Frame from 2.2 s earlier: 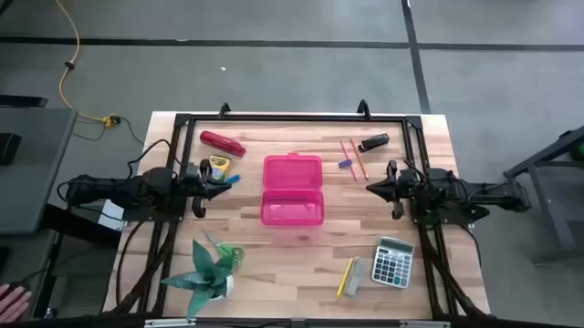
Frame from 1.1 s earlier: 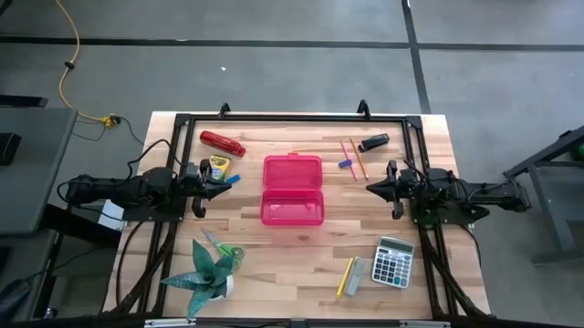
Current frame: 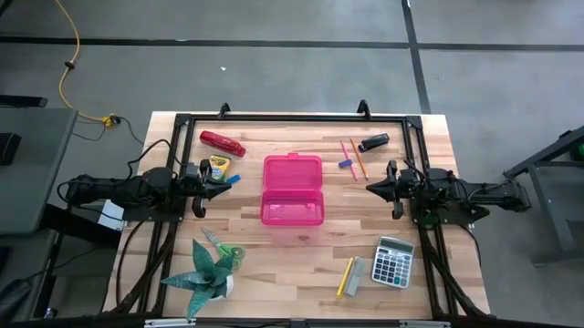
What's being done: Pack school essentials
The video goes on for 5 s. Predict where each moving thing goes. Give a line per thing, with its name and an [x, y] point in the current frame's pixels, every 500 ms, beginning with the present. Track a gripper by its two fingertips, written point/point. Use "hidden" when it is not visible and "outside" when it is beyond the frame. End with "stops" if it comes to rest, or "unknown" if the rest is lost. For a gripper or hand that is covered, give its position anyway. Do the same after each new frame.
robot's left gripper: [231, 187]/[231, 187] [231, 187]/[231, 187] [231, 187]/[231, 187] [231, 187]/[231, 187] [214, 157]/[214, 157] [231, 149]/[231, 149] [230, 143]/[230, 143] stops
robot's right gripper: [365, 188]/[365, 188] [365, 188]/[365, 188] [365, 188]/[365, 188] [413, 142]/[413, 142] [403, 139]/[403, 139] [373, 134]/[373, 134] [366, 142]/[371, 140] [358, 165]/[369, 162] [360, 175]/[369, 172] [365, 175]/[366, 174] [359, 166]/[359, 166]

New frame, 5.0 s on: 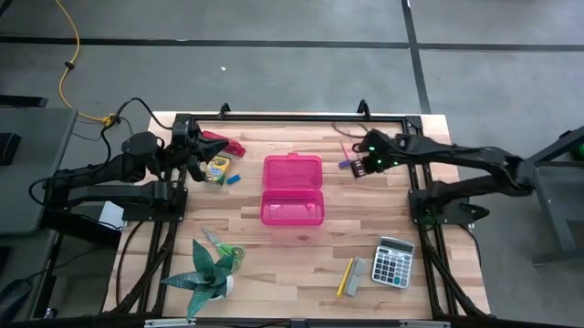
orange pencil: [355, 149] [322, 141] [309, 146] [300, 153] [292, 160] [285, 160] [278, 158] [278, 169] hidden [291, 198] [291, 200]
robot's left gripper: [229, 141]/[229, 141] [238, 144]/[238, 144] [263, 155]/[262, 165] [279, 154]/[280, 165] [296, 156]/[295, 166] [293, 160]/[293, 161] [281, 154]/[281, 154] [281, 166]/[281, 167] [296, 189]/[296, 189] [292, 201]/[292, 202] [292, 201]/[291, 206]
robot's right gripper: [359, 166]/[359, 166] [322, 156]/[322, 156] [309, 169]/[309, 169] [297, 175]/[297, 175] [294, 180]/[294, 180] [294, 180]/[294, 180] [302, 173]/[303, 168] [329, 148]/[334, 140] [331, 150]/[336, 142] stops

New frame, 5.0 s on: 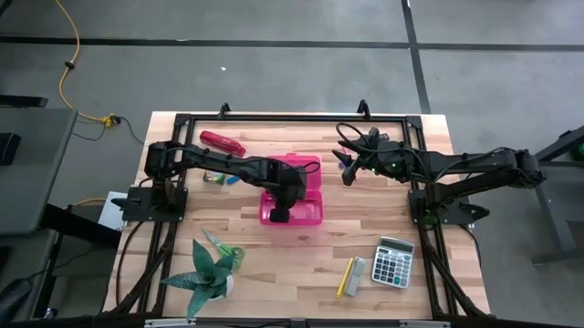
robot's left gripper: [292, 201]/[291, 206] [293, 177]/[292, 186] [266, 159]/[263, 168] [262, 157]/[260, 167] [262, 156]/[260, 166] [251, 200]/[250, 208] [232, 234]/[234, 241] [229, 246]/[235, 251] stops
robot's right gripper: [332, 151]/[337, 143] [332, 151]/[337, 143] [331, 152]/[336, 144] [324, 168]/[325, 159] [325, 168]/[324, 157] [324, 169]/[324, 158] stops

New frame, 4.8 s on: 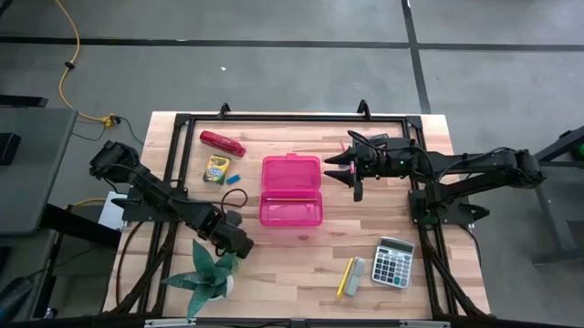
green cap eraser: hidden hidden hidden hidden hidden hidden [269, 170] [270, 145] [276, 151] hidden hidden
robot's left gripper: [232, 248]/[236, 250] [229, 250]/[234, 252] [231, 249]/[235, 251] [234, 250]/[235, 251] [235, 250]/[235, 250] [238, 231]/[238, 231] [267, 170]/[267, 170] [267, 145]/[267, 145] [281, 163]/[281, 163] [293, 210]/[293, 210] [294, 211]/[294, 212]

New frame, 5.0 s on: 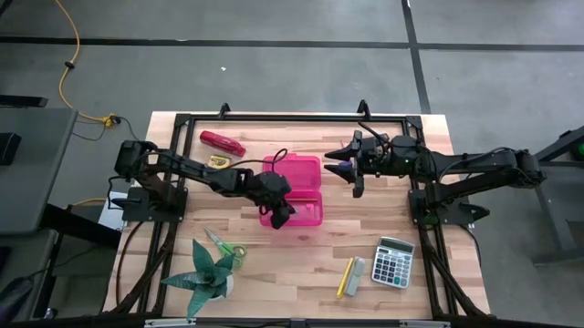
robot's left gripper: [294, 211]/[294, 212] [293, 187]/[295, 194] [268, 159]/[267, 169] [263, 170]/[262, 181] [264, 174]/[263, 185] [249, 221]/[251, 231] [246, 248]/[252, 255] [240, 247]/[247, 254] stops

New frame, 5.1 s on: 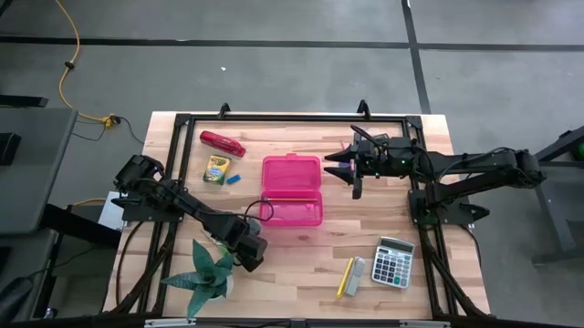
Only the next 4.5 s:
yellow cap eraser: hidden hidden hidden hidden hidden hidden [269, 158] [278, 159] [285, 165] [287, 199]
robot's left gripper: [240, 250]/[244, 255] [240, 246]/[245, 251] [237, 245]/[241, 251] [239, 247]/[240, 249] [239, 247]/[240, 248] [246, 226]/[246, 226] [267, 158]/[267, 158] [275, 159]/[275, 159] [282, 164]/[282, 164] [286, 198]/[286, 198]

